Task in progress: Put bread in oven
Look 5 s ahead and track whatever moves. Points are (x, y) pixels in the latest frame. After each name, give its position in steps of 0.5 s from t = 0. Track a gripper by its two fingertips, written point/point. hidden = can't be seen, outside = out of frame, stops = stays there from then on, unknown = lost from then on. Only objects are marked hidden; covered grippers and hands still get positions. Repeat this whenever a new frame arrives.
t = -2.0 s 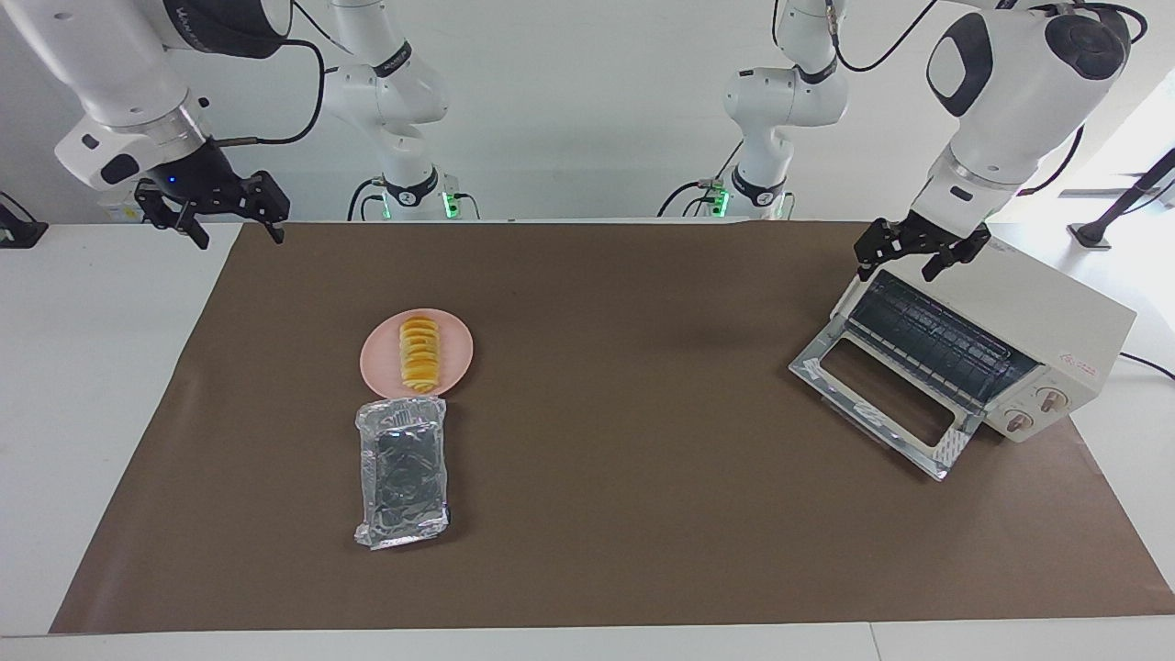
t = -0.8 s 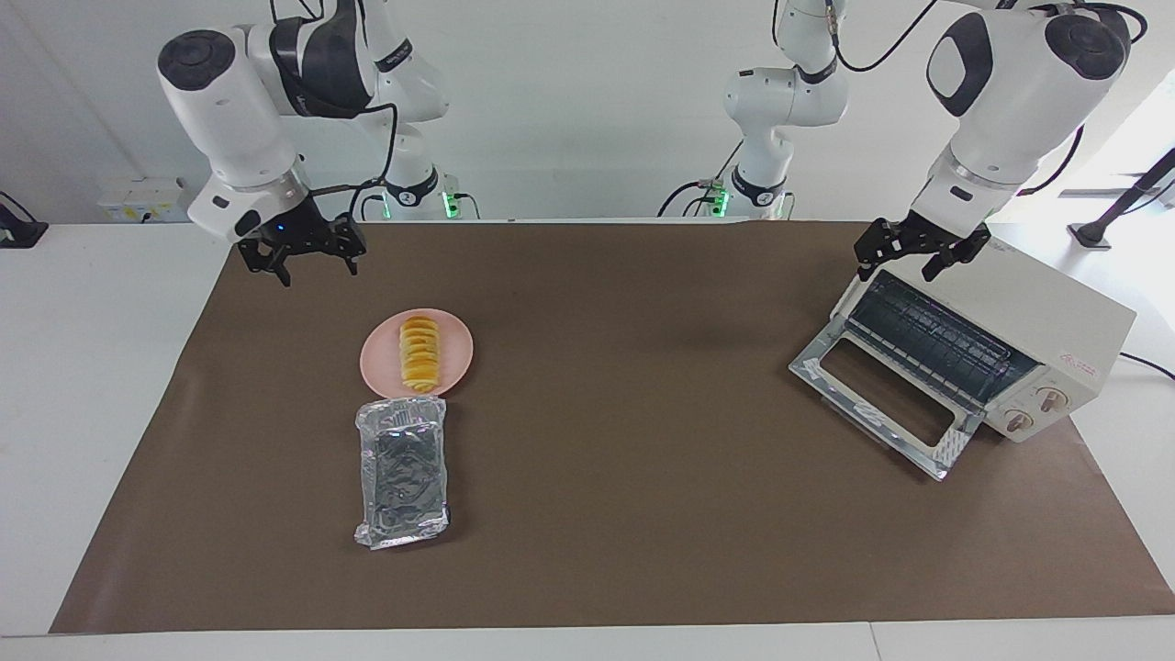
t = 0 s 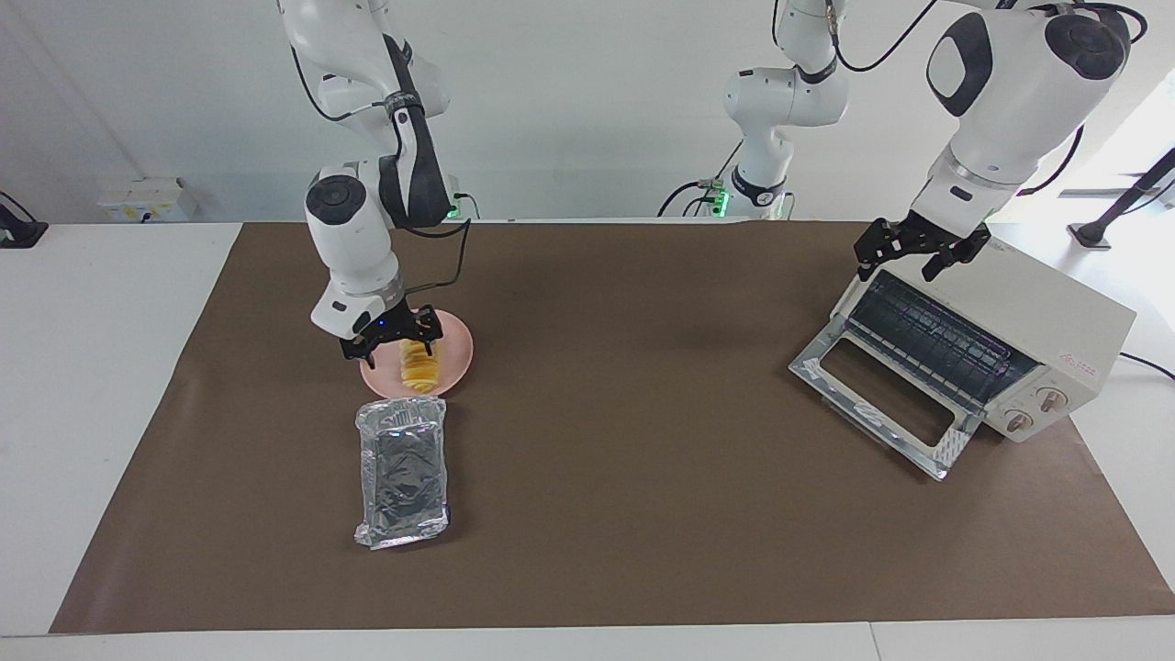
yellow ridged bread: (420, 353) (420, 353) (421, 353) (424, 354) (424, 352) (414, 344) (390, 389) (391, 422) (401, 448) (411, 473) (402, 474)
robot's right gripper: (374, 364)/(426, 352) (395, 371)/(444, 358) (399, 380)/(447, 367) (413, 380)/(438, 373) (421, 374)/(429, 372) (408, 360)/(415, 359) (378, 405)/(385, 404) (376, 491)/(384, 490) (387, 507)/(395, 506) (398, 506)/(412, 503) (367, 496)/(423, 487)

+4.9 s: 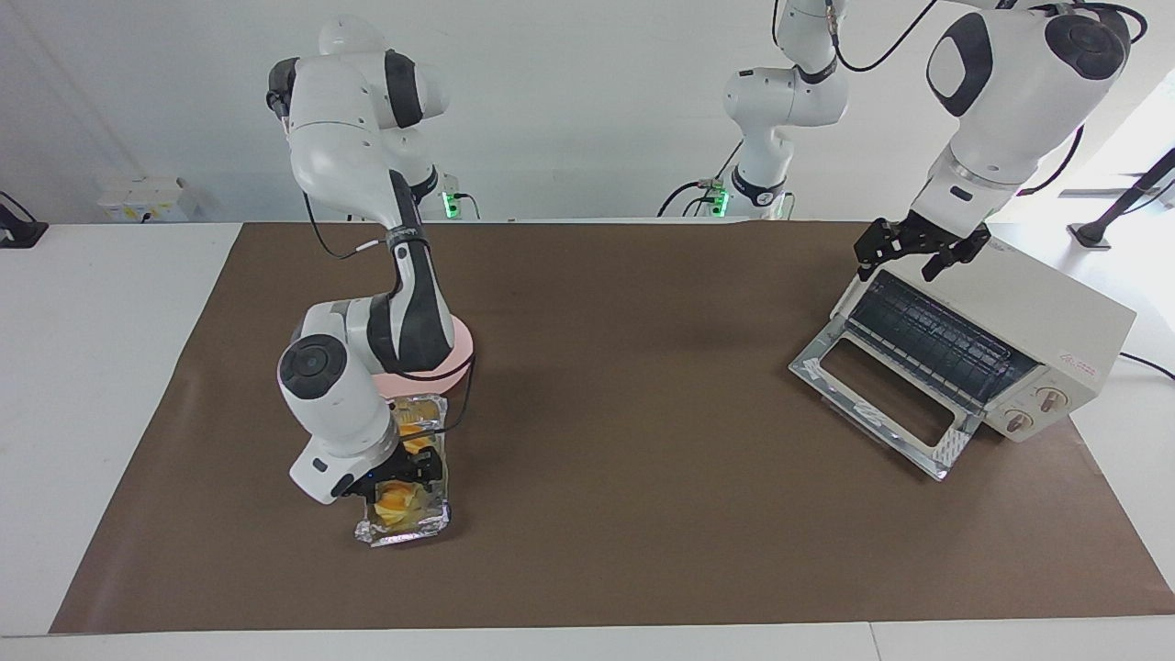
yellow ridged bread: (404, 474) (394, 475) (393, 476) (392, 476) (388, 476) (389, 472) (431, 449) (533, 413) (624, 388) (629, 399) (622, 408)
aluminium foil tray: (404, 470) (395, 472) (395, 472) (394, 472) (388, 473) (389, 468) (436, 443) (541, 407) (634, 381) (638, 392) (630, 398)
robot's right gripper: (375, 496)/(425, 488) (347, 489)/(406, 485) (309, 479)/(369, 479) (316, 478)/(369, 478) (338, 485)/(349, 485) (343, 488)/(343, 488) (380, 458)/(381, 458) (513, 415)/(514, 415) (593, 399)/(595, 399) (600, 411)/(602, 410) (566, 398)/(607, 396)

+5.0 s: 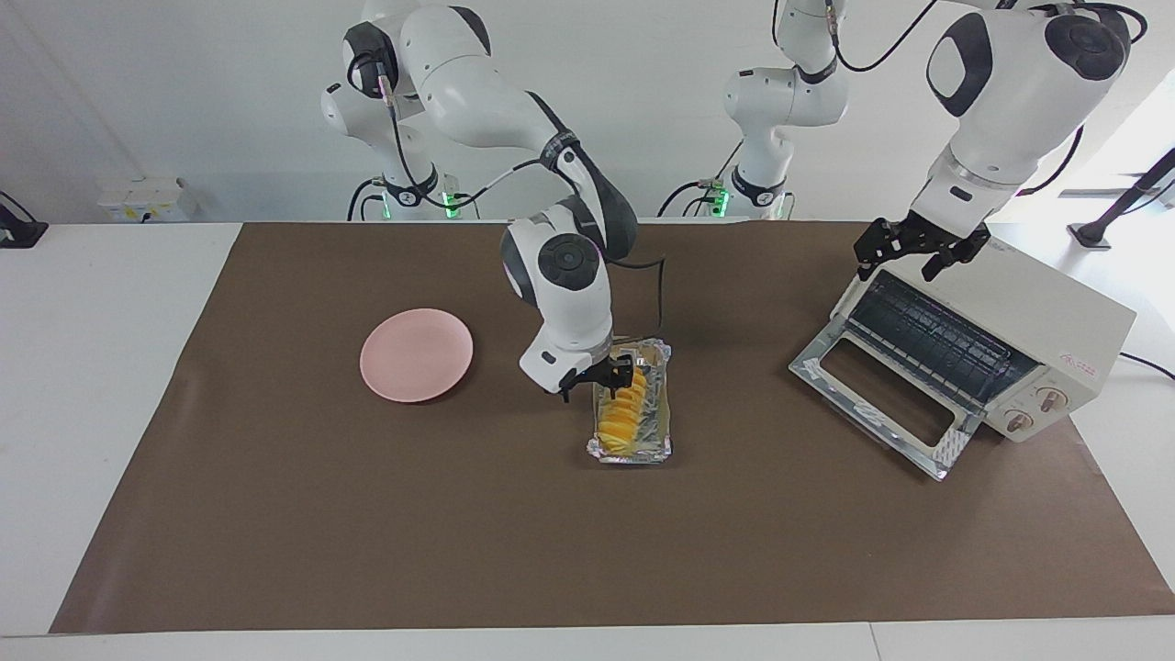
yellow ridged bread: (622, 408) (622, 408) (622, 408) (622, 408) (622, 408) (613, 406) (630, 408) (685, 412) (751, 416) (858, 404) (902, 383)
aluminium foil tray: (630, 398) (630, 398) (630, 398) (630, 398) (630, 398) (622, 398) (641, 400) (698, 402) (762, 407) (874, 396) (915, 374)
robot's left gripper: (866, 277)/(926, 276) (799, 277)/(860, 277) (609, 341)/(665, 344) (552, 386)/(601, 390) (557, 391)/(597, 395) (567, 391)/(585, 391) (594, 390)/(594, 390) (642, 394)/(642, 393) (700, 407)/(701, 407) (827, 411)/(828, 411) (867, 394)/(867, 393)
robot's right gripper: (567, 399)/(608, 396) (444, 399)/(502, 402) (268, 383)/(332, 380) (178, 331)/(246, 324) (157, 265)/(226, 258) (151, 222)/(220, 217) (155, 234)/(225, 230) (162, 235)/(232, 230) stops

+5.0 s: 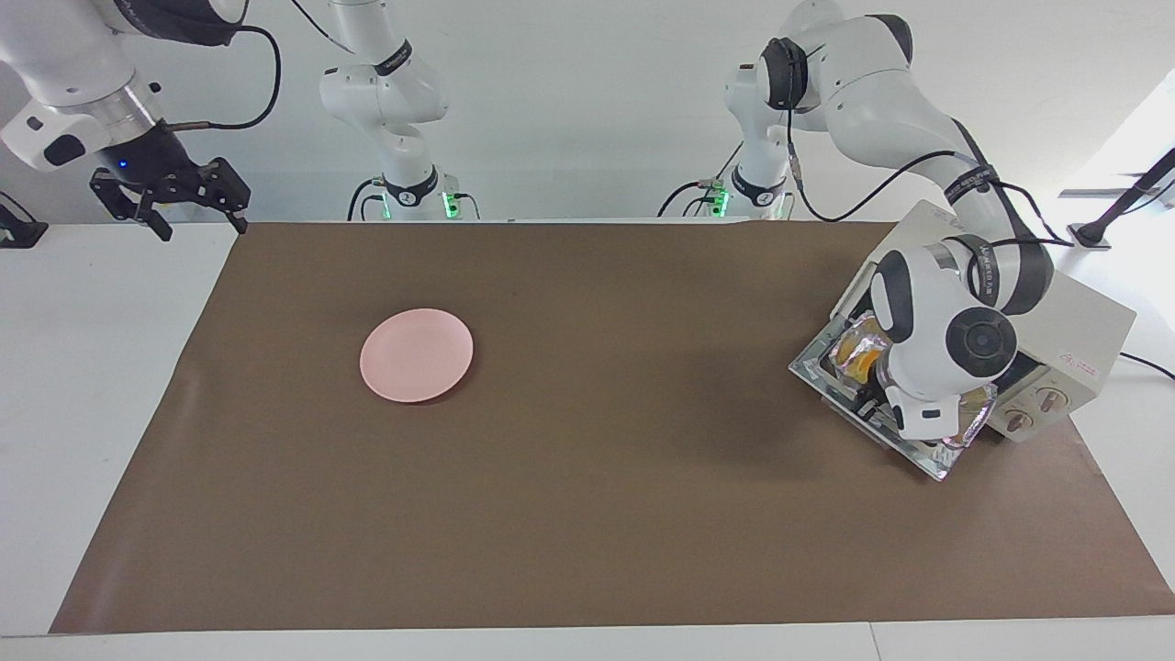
yellow ridged bread: (901, 384) (926, 356) (930, 348) stops
aluminium foil tray: (914, 375) (938, 349) (941, 343) stops
robot's left gripper: (866, 394)/(866, 393) (894, 364)/(895, 363) (895, 355)/(896, 354) (901, 350)/(902, 349) (901, 352)/(909, 340) (900, 372)/(930, 332) (907, 375)/(942, 337) (939, 357)/(988, 332) (968, 300)/(1023, 284) (941, 291)/(997, 280) (909, 269)/(967, 264)

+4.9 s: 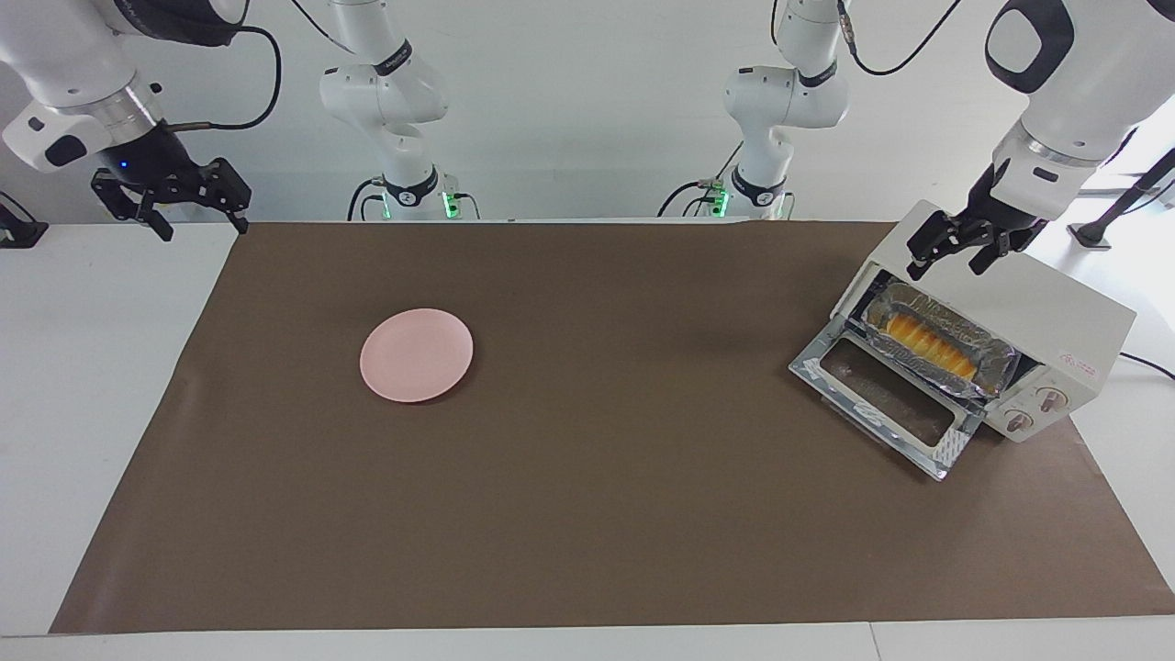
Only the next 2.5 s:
robot's left gripper: (918, 275)/(976, 269) (877, 259)/(935, 257) (870, 256)/(927, 255) stops

